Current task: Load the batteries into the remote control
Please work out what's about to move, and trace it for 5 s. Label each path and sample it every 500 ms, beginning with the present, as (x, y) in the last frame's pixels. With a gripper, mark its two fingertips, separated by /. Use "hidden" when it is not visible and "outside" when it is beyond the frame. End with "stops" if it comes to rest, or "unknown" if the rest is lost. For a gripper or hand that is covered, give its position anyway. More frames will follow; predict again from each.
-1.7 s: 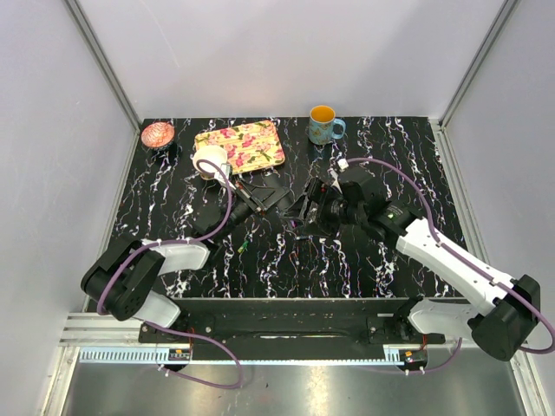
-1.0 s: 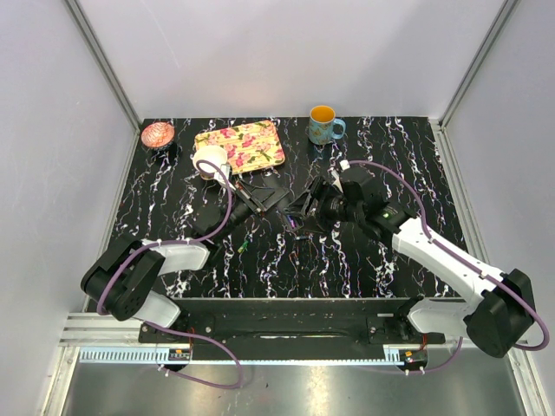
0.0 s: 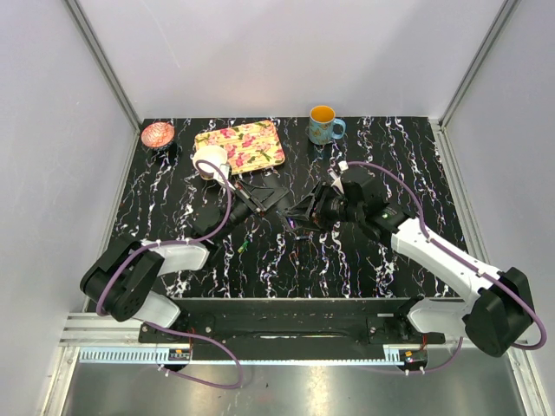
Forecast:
black remote control: (283, 203) (279, 204) (277, 204) (273, 204) (275, 204) (275, 204) (276, 204) (276, 204) (269, 209) (260, 215) (252, 226)
blue and purple battery: (290, 222) (285, 224) (282, 223) (278, 223) (279, 224) (280, 224) (281, 224) (281, 224) (275, 228) (266, 232) (258, 243)
left gripper: (289, 191)/(283, 196) (289, 191)/(283, 197) (286, 192)/(280, 197) (282, 192)/(276, 197) (283, 193)/(276, 198) (283, 193)/(277, 198) (283, 193)/(277, 198) (283, 195)/(277, 200) (277, 199)/(271, 204) (269, 204)/(263, 209) (261, 213)/(255, 218)
right gripper: (285, 213)/(292, 223) (280, 216)/(289, 226) (286, 208)/(292, 214) (297, 209)/(302, 215) (284, 212)/(291, 218) (283, 217)/(290, 224) (284, 218)/(290, 226) (282, 218)/(288, 226) (295, 218)/(301, 224) (313, 218)/(319, 223) (308, 235)/(315, 238)

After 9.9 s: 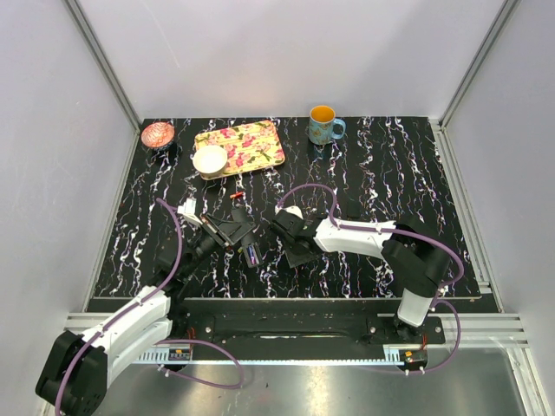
black remote control: (246, 237) (248, 236) (250, 235) (260, 228) (268, 223) (270, 223) (270, 224) (269, 226) stops
blue and purple battery: (251, 257) (253, 255) (255, 253) (265, 245) (273, 240) (274, 240) (274, 243) (274, 245) (274, 247) stops
left gripper: (255, 225)/(249, 231) (257, 224)/(251, 229) (259, 223)/(253, 228) (269, 215)/(263, 220) (275, 210)/(269, 216) (276, 211)/(270, 217) (277, 212)/(271, 218) (276, 214)/(270, 220) (276, 216)/(270, 222) stops
right gripper: (290, 267)/(297, 265) (294, 260)/(300, 258) (298, 253)/(304, 251) (298, 248)/(304, 246) (291, 250)/(297, 248) (283, 254)/(289, 252) stops

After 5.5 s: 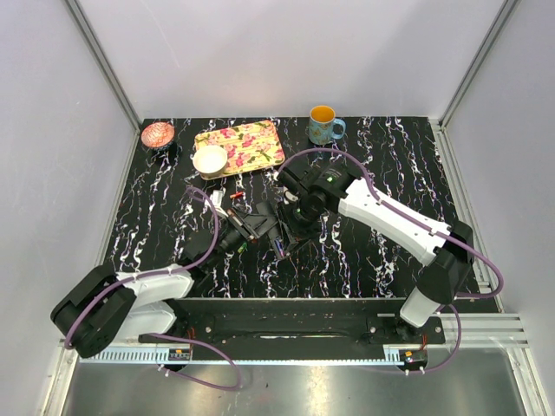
left gripper: (278, 219)/(272, 224) (281, 220)/(275, 225) (284, 219)/(278, 224) (289, 219)/(283, 224) (291, 218)/(284, 223) (291, 216)/(284, 222) (290, 216)/(284, 223) (290, 218)/(284, 224) stops
right gripper: (285, 252)/(290, 252) (280, 240)/(288, 240) (281, 233)/(295, 239) (290, 234)/(312, 255) (288, 245)/(315, 265) (287, 252)/(315, 269) (284, 254)/(313, 271) (284, 255)/(313, 270) (284, 254)/(313, 267) (283, 248)/(312, 260) (281, 246)/(311, 257)

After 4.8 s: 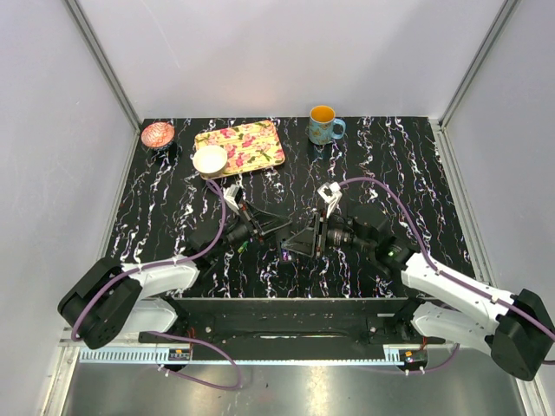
black remote control: (282, 232) (281, 233) (281, 233) (280, 233) (275, 234) (267, 238) (259, 236) (260, 237) (262, 233) (267, 225) (276, 217)
blue and purple battery: (283, 252) (282, 253) (282, 254) (282, 253) (278, 252) (269, 256) (264, 253) (265, 254) (266, 250) (271, 241) (281, 233)
dark battery: (286, 252) (285, 253) (285, 254) (285, 253) (282, 251) (273, 255) (267, 252) (268, 253) (270, 250) (275, 240) (284, 232)
black battery cover: (353, 210) (353, 210) (353, 210) (353, 210) hidden hidden (353, 210) (353, 210) (353, 211) (343, 216) (321, 226)
left gripper: (292, 221)/(285, 226) (291, 222)/(284, 227) (291, 222)/(284, 227) (291, 221)/(284, 226) (286, 223)/(279, 228) (276, 226)/(270, 231) (267, 223)/(260, 228) (268, 224)/(262, 230) (271, 221)/(265, 226) (276, 213)/(270, 218) (284, 205)/(277, 211)
right gripper: (283, 245)/(312, 257) (279, 247)/(310, 257) (279, 249)/(310, 259) (280, 245)/(309, 257) (301, 219)/(324, 235) (337, 219)/(347, 221) (340, 213)/(358, 215) (342, 211)/(360, 213) (345, 211)/(359, 214) (336, 218)/(349, 220) (315, 232)/(328, 232)

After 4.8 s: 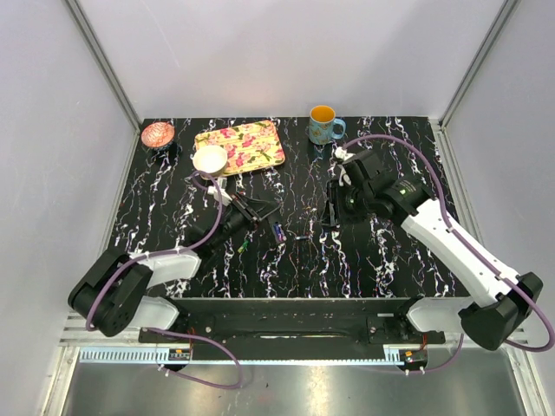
black remote control: (271, 218) (282, 217) (286, 215) stops
blue and purple battery: (277, 233) (287, 233) (292, 232) hidden hidden hidden hidden hidden hidden hidden hidden
black battery cover: (330, 222) (307, 233) (298, 232) (295, 230) stops
left gripper: (281, 205)/(274, 211) (290, 205)/(283, 211) stops
right gripper: (323, 225)/(336, 227) (303, 241)/(315, 239) (294, 241)/(306, 238) (293, 238)/(304, 234) stops

